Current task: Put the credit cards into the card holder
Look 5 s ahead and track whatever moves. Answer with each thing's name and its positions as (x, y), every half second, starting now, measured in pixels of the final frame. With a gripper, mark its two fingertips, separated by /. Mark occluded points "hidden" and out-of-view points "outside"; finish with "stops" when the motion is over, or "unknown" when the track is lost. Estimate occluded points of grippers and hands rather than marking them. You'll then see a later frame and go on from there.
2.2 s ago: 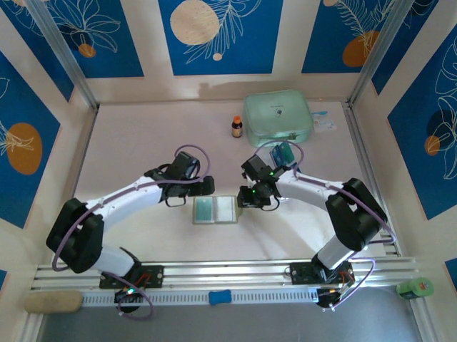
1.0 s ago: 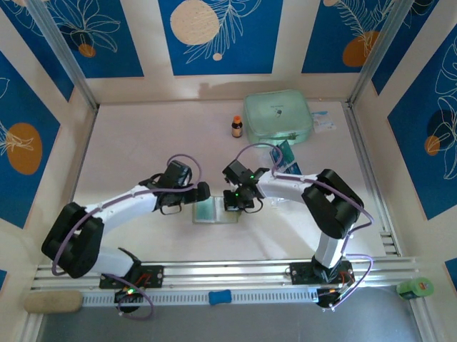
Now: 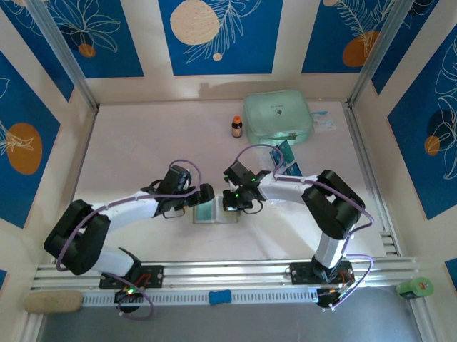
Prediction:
green card holder wallet: (216, 209) (216, 209) (216, 209) (216, 209) (217, 209) (218, 209) (218, 209) (225, 207) stops
robot's left gripper: (190, 201)/(210, 194) (190, 201)/(210, 194) (190, 201)/(211, 194) (194, 200)/(213, 193) (196, 198)/(215, 190) (197, 195)/(215, 186) (199, 194)/(217, 186) (218, 190)/(235, 183) (227, 199)/(245, 193) (229, 203)/(248, 198) (230, 192)/(249, 186)
robot's right gripper: (227, 208)/(228, 208) (231, 209)/(231, 209) (231, 209)/(232, 209) (231, 209)/(232, 209) (235, 205)/(235, 205) (240, 199)/(248, 200) (244, 203)/(244, 203) (242, 199)/(246, 200) (261, 186)/(269, 188) (266, 190)/(272, 194) (254, 195)/(260, 197)

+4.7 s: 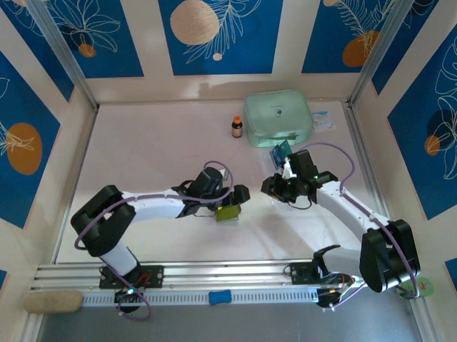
robot's left gripper: (229, 202)/(248, 197) (221, 179)/(239, 171) (192, 180)/(213, 175) (189, 191)/(211, 189) (196, 201)/(219, 202) (198, 204)/(222, 207) stops
robot's right gripper: (263, 190)/(270, 194) (244, 194)/(250, 196) (225, 198)/(227, 199) (233, 210)/(234, 210) (234, 211)/(234, 211) (238, 206)/(238, 206) (245, 196)/(248, 197) (239, 199)/(243, 199) (241, 200)/(241, 200) (237, 200)/(237, 200) (234, 202)/(234, 202)

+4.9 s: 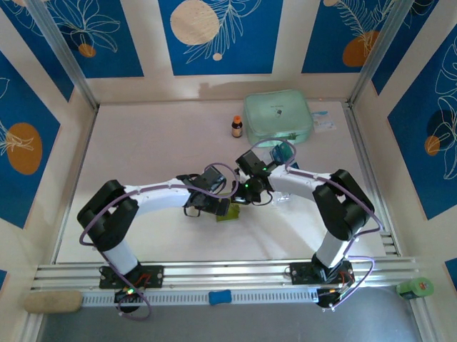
robot's left gripper: (199, 202)/(222, 209) (198, 202)/(222, 209) (197, 202)/(220, 208) (194, 202)/(217, 208) (194, 203)/(218, 208) (194, 203)/(218, 208) (198, 191)/(223, 196) (175, 150)/(202, 152) (129, 140)/(157, 137) (119, 159)/(145, 156) (128, 163)/(153, 161)
robot's right gripper: (234, 202)/(234, 202) (233, 203)/(233, 203) (232, 203)/(232, 204) (231, 204)/(231, 204) (230, 205)/(231, 205) (231, 205)/(231, 205) (234, 191)/(244, 193) (289, 140)/(310, 153) (333, 141)/(353, 160) (322, 150)/(345, 162) (308, 145)/(331, 152)

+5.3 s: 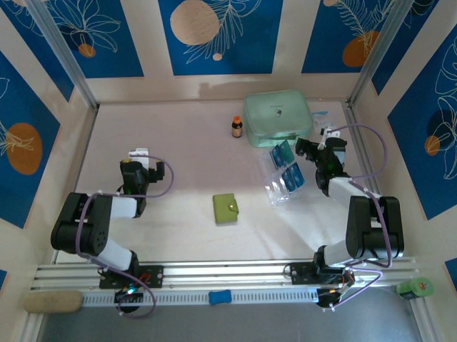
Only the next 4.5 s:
clear acrylic stand with cards: (281, 174) (281, 174) (281, 174) (280, 174) (278, 174) (276, 175) (273, 175) stops
robot's right gripper: (304, 140)/(328, 145) (306, 148)/(331, 153) (310, 157)/(334, 163) (322, 162)/(345, 173) (312, 162)/(335, 171) (297, 165)/(321, 171) (299, 158)/(323, 162) (297, 156)/(320, 158) (290, 158)/(313, 158) (290, 159)/(313, 159)

